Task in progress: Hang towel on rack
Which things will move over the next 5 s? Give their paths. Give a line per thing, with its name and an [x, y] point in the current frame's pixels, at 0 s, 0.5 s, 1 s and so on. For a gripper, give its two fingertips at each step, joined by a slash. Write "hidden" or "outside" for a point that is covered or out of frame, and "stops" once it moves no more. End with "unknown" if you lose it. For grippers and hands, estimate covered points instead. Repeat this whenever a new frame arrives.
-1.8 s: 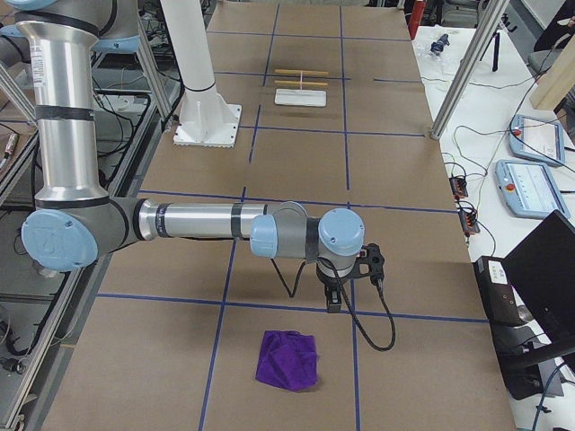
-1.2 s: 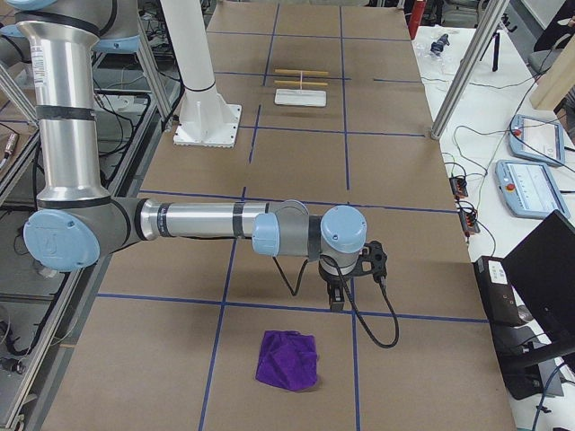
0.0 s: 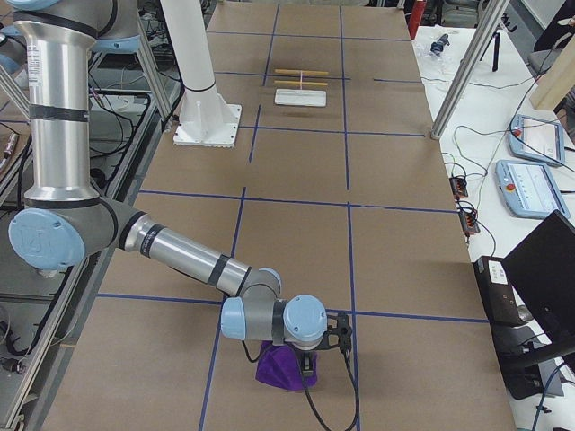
purple towel: [287, 360] [287, 360] [287, 360] [287, 360] [287, 361] [296, 352] [329, 320] [362, 289] [376, 218] [365, 165] [346, 125]
robot's left gripper: outside outside outside outside outside outside outside outside outside [355, 0]/[355, 4] [352, 26]/[356, 24]
robot's right gripper: [305, 329]/[307, 363] [294, 349]/[294, 384] [291, 350]/[291, 384] [289, 349]/[290, 383] [288, 359]/[289, 378] [290, 366]/[290, 368] [323, 340]/[323, 342] [366, 278]/[366, 279] [384, 197]/[384, 199] [374, 122]/[374, 124] [343, 88]/[343, 89]

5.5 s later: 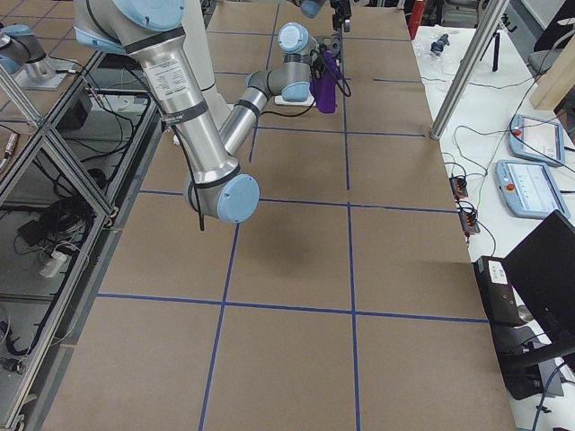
purple towel: [325, 83] [321, 78] [316, 74] [313, 70] [312, 70] [312, 70] [315, 82] [320, 83] [326, 74] [331, 66] [316, 73]
robot's left gripper: [337, 44]/[344, 37] [328, 57]/[337, 47] [321, 63]/[329, 54] [322, 64]/[324, 61] [322, 63]/[324, 60] [324, 61]/[324, 61] [329, 56]/[329, 56] [330, 54]/[331, 53] [333, 42]/[333, 42] [339, 30]/[339, 29] [325, 41]/[325, 41]
robot's right gripper: [322, 61]/[322, 62] [315, 51]/[315, 53] [312, 50]/[313, 51] [312, 49]/[312, 50] [312, 49]/[312, 50] [311, 49]/[312, 50] [309, 45]/[311, 56] [301, 53]/[304, 79] [317, 103]/[321, 128] [329, 158]/[335, 182] [327, 198]/[334, 221]

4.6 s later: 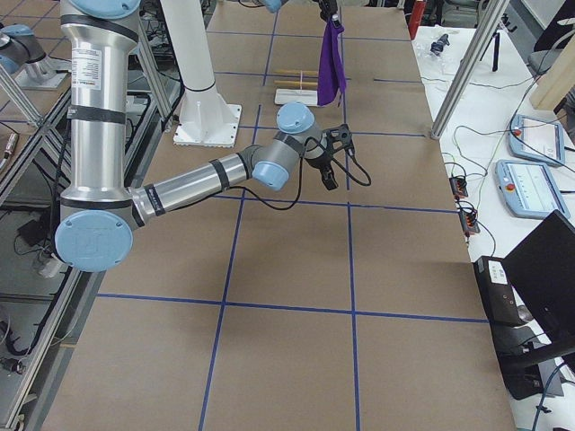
purple towel: [332, 65] [313, 74] [306, 76] [306, 73] [306, 72] [306, 84] [306, 85] stops
robot's left gripper: [338, 31]/[338, 31] [322, 42]/[322, 42] [312, 43]/[312, 43] [315, 37]/[315, 37] [320, 33]/[320, 33] [323, 38]/[325, 41] [325, 28]/[327, 40] [337, 12]/[334, 25] outside/[335, 5] outside outside
robot's right gripper: [329, 164]/[336, 188] [325, 203]/[332, 226] [310, 234]/[319, 260] [307, 245]/[315, 273] [308, 244]/[315, 272] [309, 244]/[316, 273] [312, 247]/[317, 276] [311, 249]/[315, 280] [308, 257]/[311, 288] [302, 265]/[303, 297] [297, 272]/[296, 304]

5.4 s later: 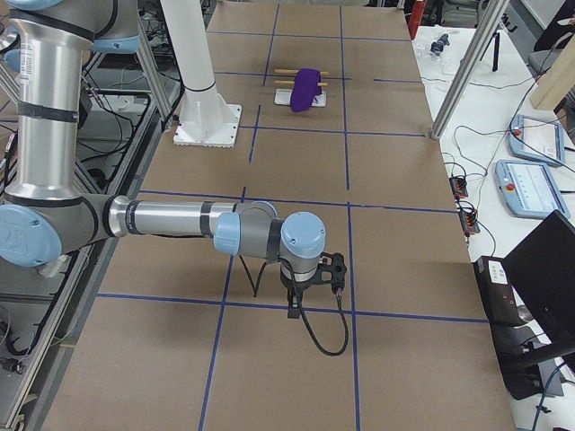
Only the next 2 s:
robot's right gripper: [295, 277]/[293, 310] [298, 276]/[297, 309] [304, 275]/[304, 307] [312, 272]/[311, 306] [312, 272]/[312, 305]

